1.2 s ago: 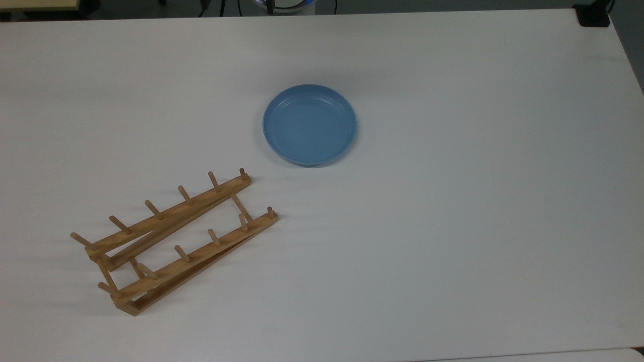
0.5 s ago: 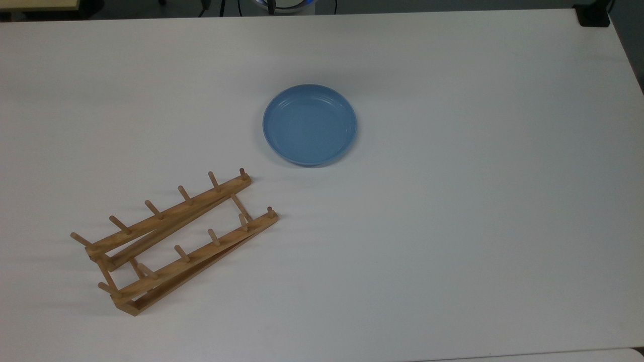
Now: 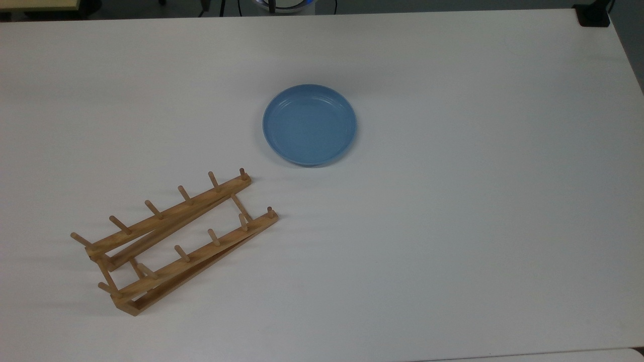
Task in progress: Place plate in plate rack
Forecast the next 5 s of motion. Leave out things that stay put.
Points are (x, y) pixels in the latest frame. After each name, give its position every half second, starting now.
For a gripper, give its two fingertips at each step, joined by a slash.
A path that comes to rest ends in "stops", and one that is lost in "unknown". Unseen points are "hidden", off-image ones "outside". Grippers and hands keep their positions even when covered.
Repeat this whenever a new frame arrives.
blue plate: (310, 125) (310, 125) (310, 125) (310, 125) (310, 125) (314, 124) (314, 123) (312, 125) (301, 127) (267, 125) (206, 142)
gripper: (209, 8)/(269, 10) (208, 19)/(265, 5) (215, 64)/(264, 50) (227, 101)/(271, 88) (242, 133)/(280, 121) (269, 134)/(279, 131) (268, 137)/(276, 134) (269, 136)/(273, 135) (258, 132)/(261, 131) (216, 121)/(219, 121) (137, 112)/(141, 113)

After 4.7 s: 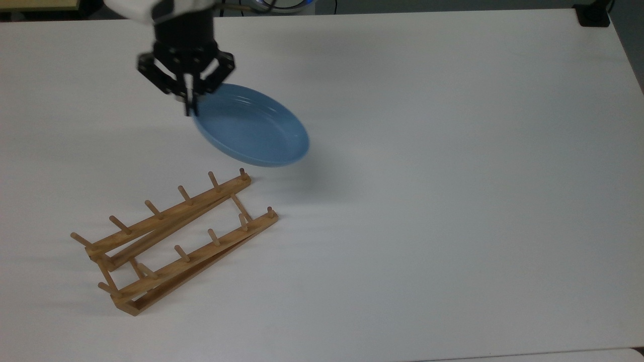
blue plate: (251, 125) (190, 149) (163, 160) (172, 172) (190, 182) (197, 196) (202, 206) (200, 200) stops
gripper: (191, 114)/(195, 114) (125, 120)/(129, 121) (98, 119)/(102, 121) (122, 132)/(126, 134) (140, 143)/(143, 145) (144, 158)/(147, 160) (163, 172)/(169, 175) (145, 157)/(190, 178) (176, 121)/(231, 151) (244, 59)/(294, 85) (254, 9)/(304, 32)

